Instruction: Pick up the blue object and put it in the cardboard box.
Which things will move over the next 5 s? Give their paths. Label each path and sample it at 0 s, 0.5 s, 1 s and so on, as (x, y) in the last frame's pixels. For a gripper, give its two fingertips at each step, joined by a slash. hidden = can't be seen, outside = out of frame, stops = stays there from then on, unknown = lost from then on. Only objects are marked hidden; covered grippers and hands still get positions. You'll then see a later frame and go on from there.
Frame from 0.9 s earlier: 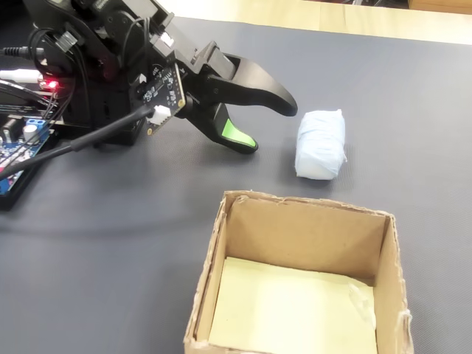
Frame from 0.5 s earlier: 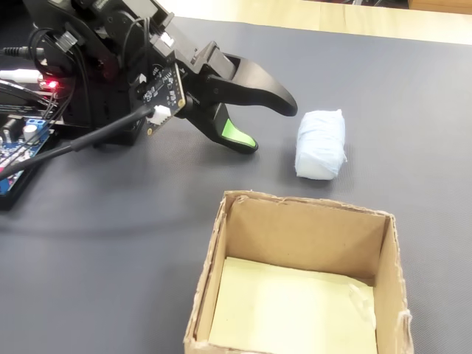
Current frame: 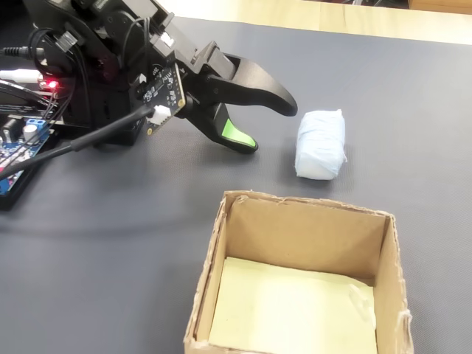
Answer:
light blue yarn spool: (321, 145) (321, 145) (321, 145) (321, 145) (315, 145) (338, 136) (354, 121) (333, 200) (303, 302) (294, 318) (292, 312)
gripper: (289, 129)/(260, 146) (289, 127)/(261, 145) (305, 106)/(272, 122) (337, 119)/(299, 129) (333, 147)/(302, 150) (356, 132)/(333, 142) (403, 94)/(380, 114) (395, 136)/(378, 156) (346, 209)/(326, 221) (382, 162)/(355, 183) (377, 81)/(346, 113)

